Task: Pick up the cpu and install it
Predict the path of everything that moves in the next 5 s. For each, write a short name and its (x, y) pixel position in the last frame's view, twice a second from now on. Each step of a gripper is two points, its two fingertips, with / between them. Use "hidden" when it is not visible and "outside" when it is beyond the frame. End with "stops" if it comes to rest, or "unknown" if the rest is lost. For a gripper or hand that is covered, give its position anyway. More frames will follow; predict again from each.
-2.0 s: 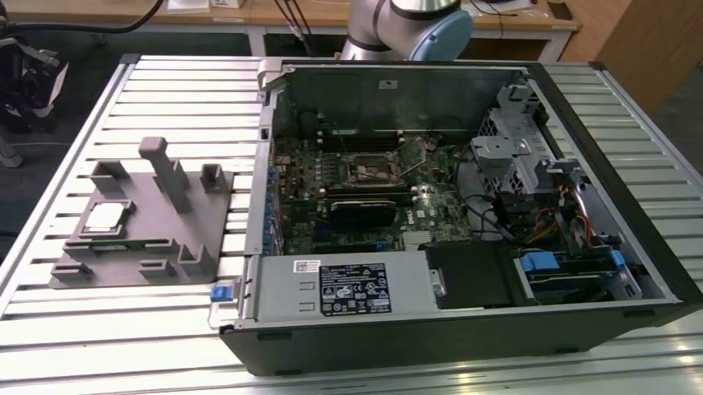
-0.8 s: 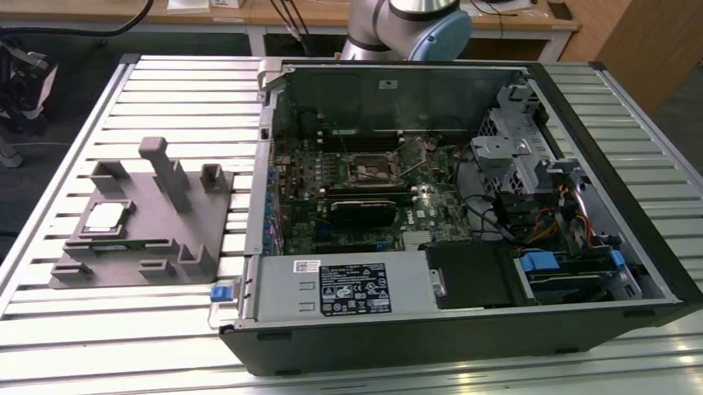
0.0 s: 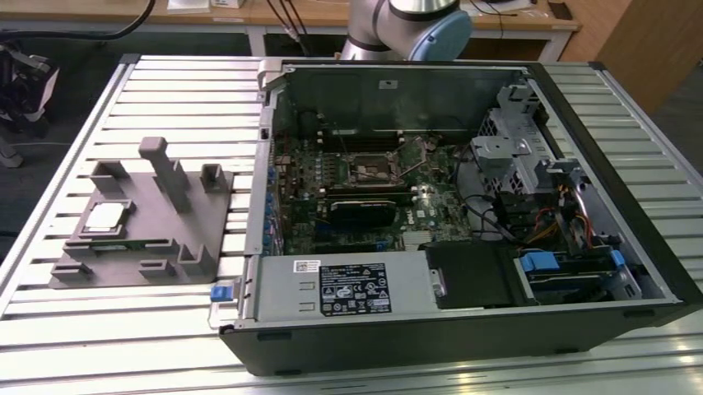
gripper: (58, 152)/(57, 152) (59, 154)/(59, 154) (61, 156)/(60, 156) (62, 158)/(62, 158) (64, 160)/(64, 160) (66, 162)/(65, 162) (68, 164)/(67, 164) (69, 166)/(69, 166) (71, 167)/(70, 167) stops

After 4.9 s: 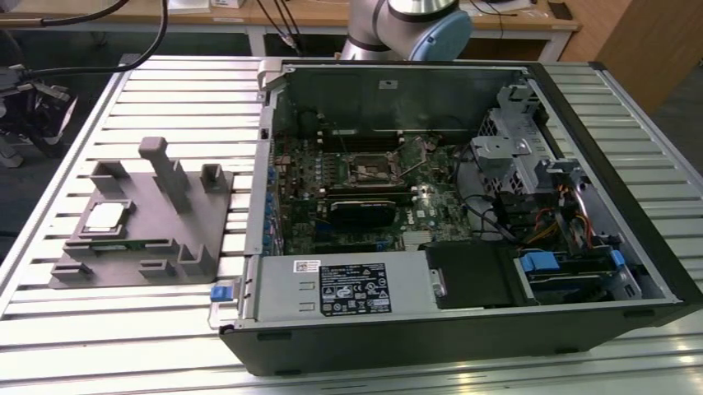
gripper: (73, 170)/(73, 170) (75, 172)/(74, 172) (76, 173)/(75, 173) (78, 176)/(77, 176) (79, 178)/(79, 178) (80, 179)/(80, 179) (81, 181)/(81, 181) stops

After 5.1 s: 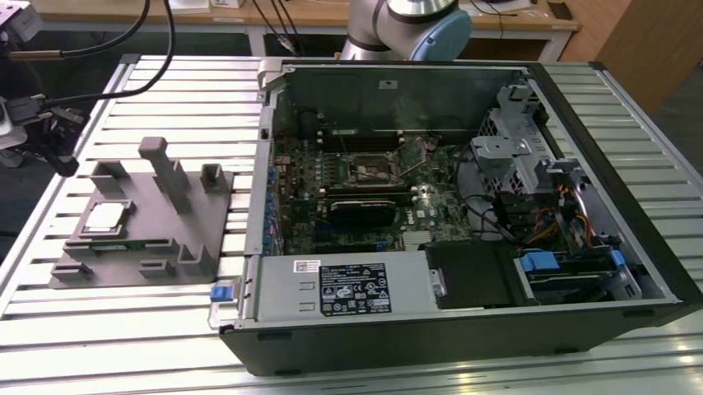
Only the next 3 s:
gripper: (85, 185)/(84, 185) (86, 186)/(85, 186) (88, 188)/(85, 188) (97, 191)/(80, 190) (105, 193)/(73, 193) (109, 195)/(73, 195) (110, 196)/(74, 196)

